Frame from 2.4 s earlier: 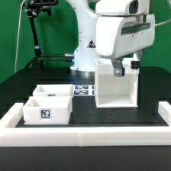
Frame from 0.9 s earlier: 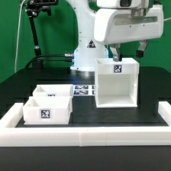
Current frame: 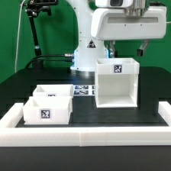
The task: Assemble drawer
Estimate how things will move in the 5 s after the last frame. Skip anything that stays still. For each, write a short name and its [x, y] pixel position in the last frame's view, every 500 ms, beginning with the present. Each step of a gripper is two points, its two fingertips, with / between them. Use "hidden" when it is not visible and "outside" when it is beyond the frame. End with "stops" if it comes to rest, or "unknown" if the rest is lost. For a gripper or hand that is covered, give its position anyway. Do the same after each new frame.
white drawer housing: [117, 82] [117, 82] [117, 82] [115, 83] [113, 83] [113, 86] [112, 94] [117, 101] [118, 100] [117, 97] [126, 97]
gripper: [117, 57]/[138, 56] [119, 62]/[142, 61] [122, 70]/[142, 69] [130, 69]/[134, 69] [131, 69]/[133, 69] [132, 70]/[133, 69] [132, 78]/[134, 78] [139, 84]/[141, 84] [140, 84]/[142, 84] [140, 83]/[141, 83] [143, 82]/[145, 82]

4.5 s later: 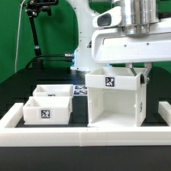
white drawer housing: [117, 97] [126, 97] [136, 97] [143, 98] [146, 99] [149, 101] [150, 103] stops
gripper: [140, 83]/[141, 83] [143, 82]/[145, 82] [144, 81]/[145, 81] [144, 83]/[145, 83] [146, 85]/[146, 85] [152, 88]/[153, 88] [153, 90]/[154, 90] [151, 89]/[157, 92] [149, 86]/[161, 90] [134, 63]/[152, 61] [121, 60]/[140, 56]

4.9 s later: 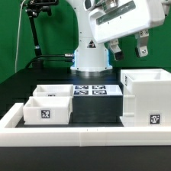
gripper: [121, 60]/[140, 56] [106, 64]/[134, 58] [81, 69]/[111, 64] [81, 70]/[110, 64] [73, 80]/[101, 77] [63, 85]/[90, 83] [63, 88]/[90, 86] [61, 96]/[87, 94] [61, 97]/[87, 95] [58, 107]/[83, 106] [57, 111]/[82, 111]

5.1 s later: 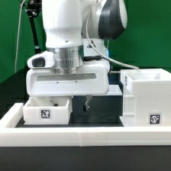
white drawer with knob: [48, 110] [48, 110] [51, 108] [55, 103] [60, 99] [64, 98] [70, 103] [76, 106] [87, 108] [94, 110] [100, 114]
gripper: [57, 112]/[82, 111] [62, 111]/[76, 111] [68, 111]/[70, 111] [68, 111]/[70, 111] [77, 103]/[78, 102] [80, 96]/[81, 96] [79, 100]/[80, 100] [79, 103]/[80, 102] [85, 106]/[85, 105] [87, 108]/[88, 107] [91, 111]/[91, 110]

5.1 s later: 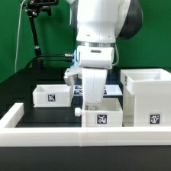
white drawer with knob: [102, 115] [102, 115] [108, 116] [110, 116] [114, 117] [114, 119] [114, 119] [119, 118] stops
gripper: [91, 111]/[91, 111] [91, 112]/[91, 111] [95, 112]/[94, 112] [97, 113]/[97, 112] [100, 114]/[100, 113] [102, 115]/[101, 114] [102, 115]/[102, 114] [107, 115]/[107, 114] [107, 115]/[107, 114] [108, 112]/[106, 103] [97, 97]/[96, 89]

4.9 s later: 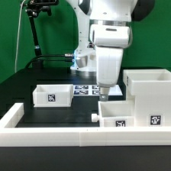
white drawer with knob: [120, 119] [120, 119] [120, 119] [120, 119] [122, 119] [125, 119] [127, 119] [127, 119] [130, 119] [144, 119] [147, 119]
gripper: [102, 99]/[101, 91] [87, 98]/[87, 89] [70, 106]/[69, 96] [77, 119]/[76, 107] [100, 120]/[98, 107] [103, 120]/[101, 107] [95, 119]/[94, 106] [88, 121]/[89, 108] [99, 120]/[100, 107] [115, 120]/[116, 106] [112, 119]/[115, 106]

